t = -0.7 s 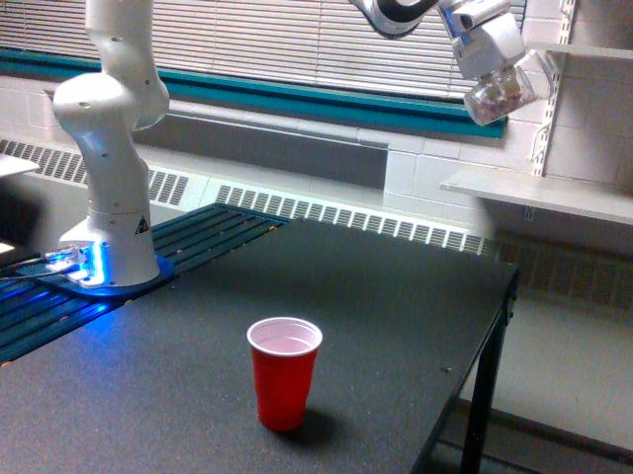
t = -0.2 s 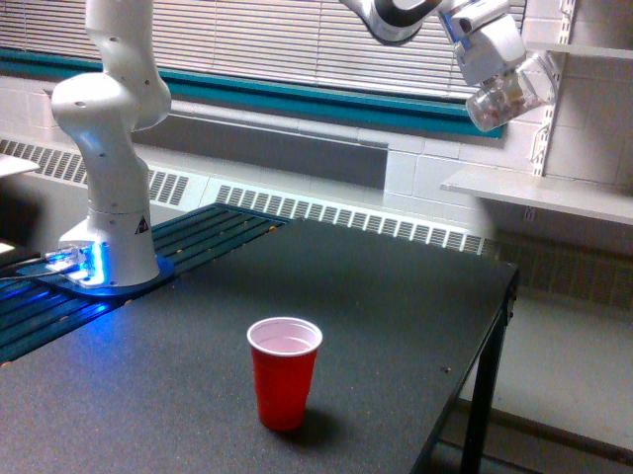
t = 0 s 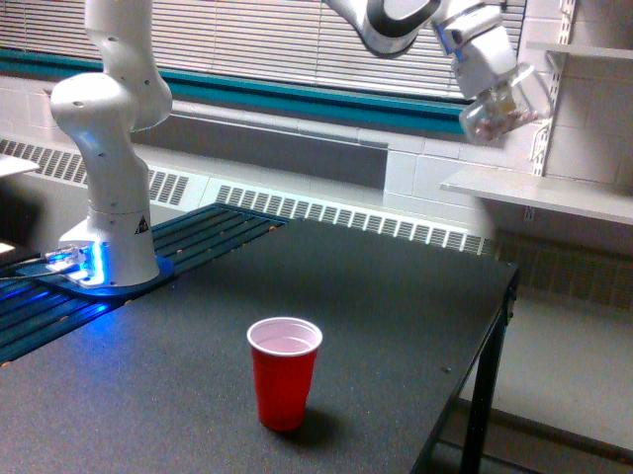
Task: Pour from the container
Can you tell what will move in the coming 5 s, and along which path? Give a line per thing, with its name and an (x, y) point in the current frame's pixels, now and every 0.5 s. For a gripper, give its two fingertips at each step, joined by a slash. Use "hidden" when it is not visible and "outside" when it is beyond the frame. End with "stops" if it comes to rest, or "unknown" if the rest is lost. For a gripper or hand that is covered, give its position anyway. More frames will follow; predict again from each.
clear plastic container: (506, 106) (447, 143) (388, 180) (337, 212) (293, 239) (252, 263) (236, 272) (231, 276) (226, 280) (227, 278) (229, 273)
red and white candies: (496, 123) (439, 160) (383, 197) (332, 229) (289, 256) (249, 279) (233, 289) (229, 292) (225, 296) (235, 298) (238, 295)
gripper: (505, 107)/(503, 108) (462, 143)/(461, 144) (395, 180)/(396, 180) (334, 215)/(336, 215) (295, 241)/(298, 241) (244, 265)/(247, 265) (228, 275)/(231, 274) (217, 275)/(219, 275) (222, 281)/(225, 280) (223, 278)/(225, 278) (225, 273)/(227, 273)

